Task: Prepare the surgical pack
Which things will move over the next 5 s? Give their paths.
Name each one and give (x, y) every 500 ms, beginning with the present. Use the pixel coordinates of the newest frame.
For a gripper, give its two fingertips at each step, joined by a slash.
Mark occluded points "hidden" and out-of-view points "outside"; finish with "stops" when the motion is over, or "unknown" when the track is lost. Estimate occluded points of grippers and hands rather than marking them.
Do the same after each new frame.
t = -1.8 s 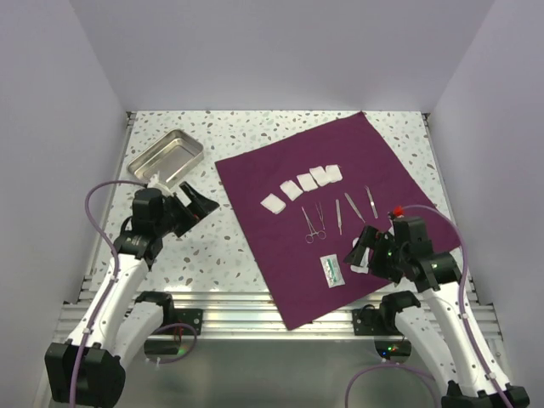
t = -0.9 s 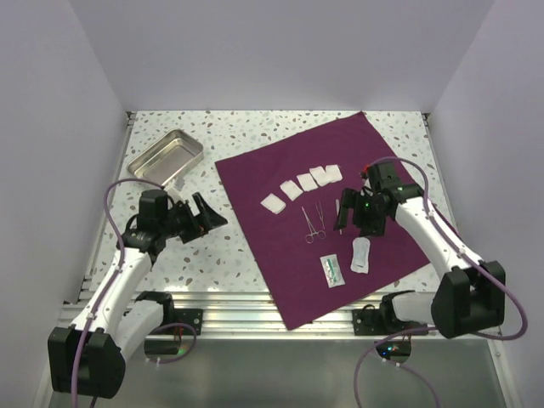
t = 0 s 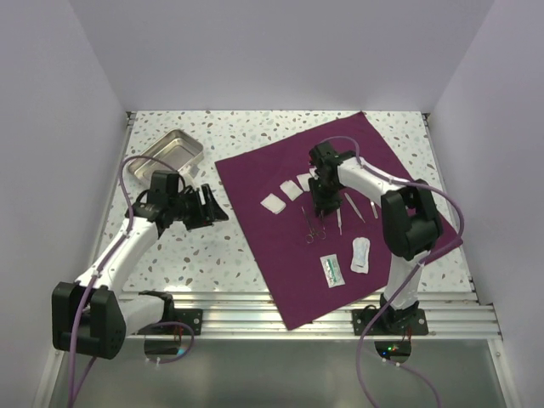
thin steel tweezers: (320, 216) (305, 214) (291, 212) (276, 209) (273, 208) (271, 207) hidden hidden hidden hidden (159, 172)
robot's left gripper: (213, 222)/(227, 217) (220, 224)/(232, 220) (232, 213)/(246, 208) (255, 199)/(262, 195) (264, 202)/(268, 199) (270, 199)/(271, 198) (261, 178)/(261, 178) (199, 153)/(199, 153) (168, 145)/(168, 145) (158, 153)/(161, 155) (158, 160)/(172, 164)
robot's right gripper: (317, 215)/(325, 214) (320, 218)/(324, 217) (310, 205)/(310, 205) (275, 211)/(275, 211) (271, 209)/(271, 210) (269, 210)/(270, 210) (268, 200)/(281, 203) (291, 236)/(307, 235) (298, 237)/(314, 238) (298, 216)/(315, 218) (304, 216)/(320, 216)

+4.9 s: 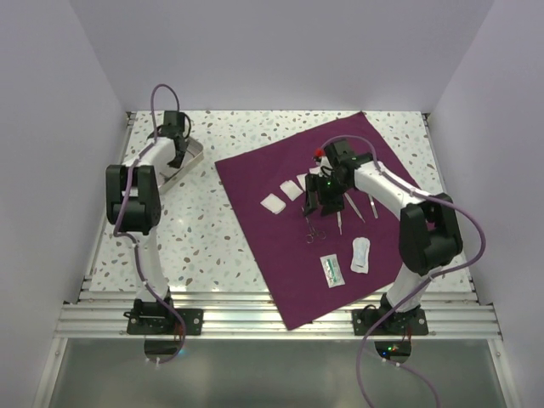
robot's left gripper: (157, 160)/(170, 164) (171, 163)/(188, 159) (189, 190)/(204, 186) (192, 191)/(207, 187) (196, 193)/(211, 189) (231, 203)/(247, 202) (279, 218)/(292, 220) (296, 223)/(309, 225) (310, 222)/(314, 223) (312, 220)/(312, 220) (238, 156)/(238, 156)
robot's right gripper: (304, 215)/(320, 215) (303, 215)/(312, 214) (301, 211)/(307, 209) (299, 206)/(303, 205) (302, 206)/(303, 206) (306, 206)/(306, 206) (306, 206)/(306, 206) (305, 210)/(305, 210) (306, 209)/(306, 209) (309, 205)/(325, 203) (317, 206)/(340, 204)

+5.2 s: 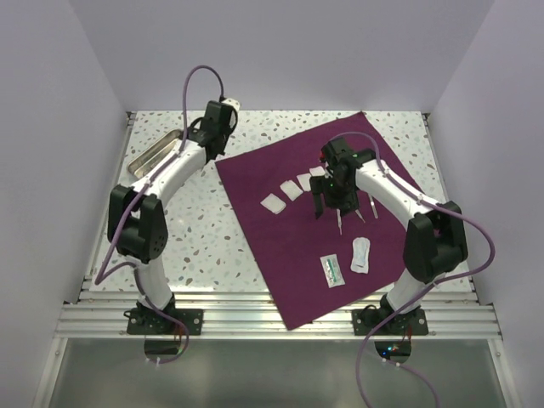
flat steel tweezers: (338, 217) (338, 217) (338, 217) (338, 217) (338, 217) hidden hidden hidden hidden (293, 196) (289, 193)
robot's left gripper: (211, 145)/(211, 145) (164, 149)/(164, 149) (166, 148)/(166, 148) (166, 150)/(171, 153) (167, 146)/(180, 148) (217, 177)/(231, 178) (223, 182)/(237, 183) (226, 179)/(240, 180) (243, 184)/(257, 181) (273, 190)/(283, 183) (286, 196)/(291, 192)
robot's right gripper: (317, 216)/(340, 214) (316, 216)/(339, 214) (315, 212)/(338, 210) (317, 212)/(340, 210) (337, 218)/(353, 218) (338, 226)/(347, 226) (337, 229)/(344, 229) (341, 231)/(342, 231) (338, 226)/(338, 226) (307, 218)/(307, 218) (286, 209)/(287, 209)

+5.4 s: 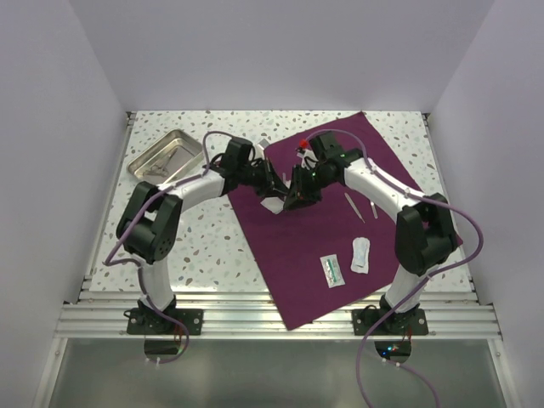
flat steel tweezers: (286, 190) (252, 162) hidden hidden hidden hidden hidden hidden hidden hidden hidden
robot's left gripper: (290, 193)/(290, 193) (211, 149)/(211, 149) (172, 155)/(172, 155) (170, 161)/(170, 161) (169, 161)/(179, 162) (175, 158)/(189, 157) (191, 177)/(205, 173) (203, 171)/(217, 167) stops
robot's right gripper: (284, 207)/(288, 208) (307, 200)/(319, 201) (315, 204)/(327, 205) (324, 207)/(337, 207) (348, 224)/(361, 225) (354, 219)/(367, 219) (353, 217)/(364, 216) (354, 219)/(363, 219) (358, 220)/(360, 220) (355, 213)/(363, 213) (354, 207)/(361, 207)

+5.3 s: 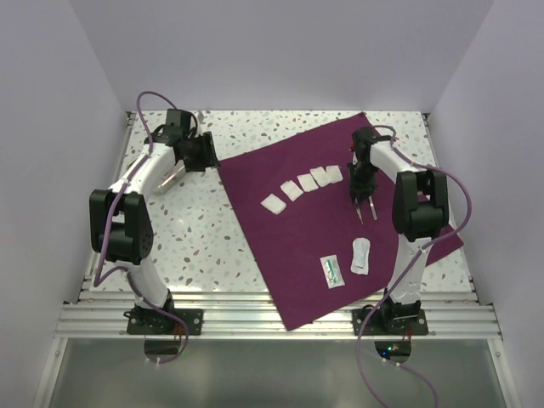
pointed steel tweezers: (357, 207) (357, 207) (356, 207) (354, 204) (341, 200) (310, 203) (295, 206) (295, 206) (295, 206) (294, 205) (287, 201)
robot's left gripper: (206, 169)/(220, 166) (207, 170)/(220, 167) (207, 170)/(221, 167) (212, 177)/(226, 173) (253, 183)/(266, 180) (305, 194)/(317, 194) (255, 176)/(272, 176) (222, 195)/(241, 193) (224, 196)/(241, 194) (223, 196)/(240, 194) (236, 197)/(253, 194)
robot's right gripper: (354, 201)/(360, 201) (353, 199)/(358, 199) (354, 199)/(357, 199) (355, 197)/(358, 197) (347, 184)/(349, 184) (328, 178)/(328, 178) (298, 202)/(304, 202) (295, 217)/(301, 216) (299, 220)/(304, 219) (302, 220)/(302, 220) (297, 216)/(297, 216)

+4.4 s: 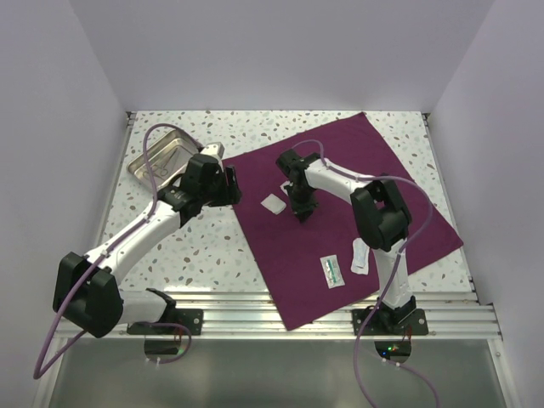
pointed steel tweezers: (295, 206) (288, 202) (280, 199) (265, 188) (236, 156) hidden hidden hidden hidden hidden hidden
robot's left gripper: (223, 196)/(240, 194) (235, 197)/(252, 194) (257, 199)/(270, 193) (269, 202)/(278, 198) (252, 166)/(252, 166) (186, 142)/(186, 142) (169, 154)/(172, 156) (171, 157)/(181, 160) (188, 157)/(200, 155) (211, 170)/(221, 168) (223, 170)/(233, 168)
robot's right gripper: (302, 220)/(302, 220) (298, 216)/(298, 216) (284, 217)/(284, 217) (274, 213)/(275, 213) (272, 195)/(290, 194) (311, 197)/(329, 198) (318, 198)/(336, 200) (335, 197)/(353, 200) (361, 198)/(376, 199) (361, 194)/(372, 195) (366, 195)/(372, 195)

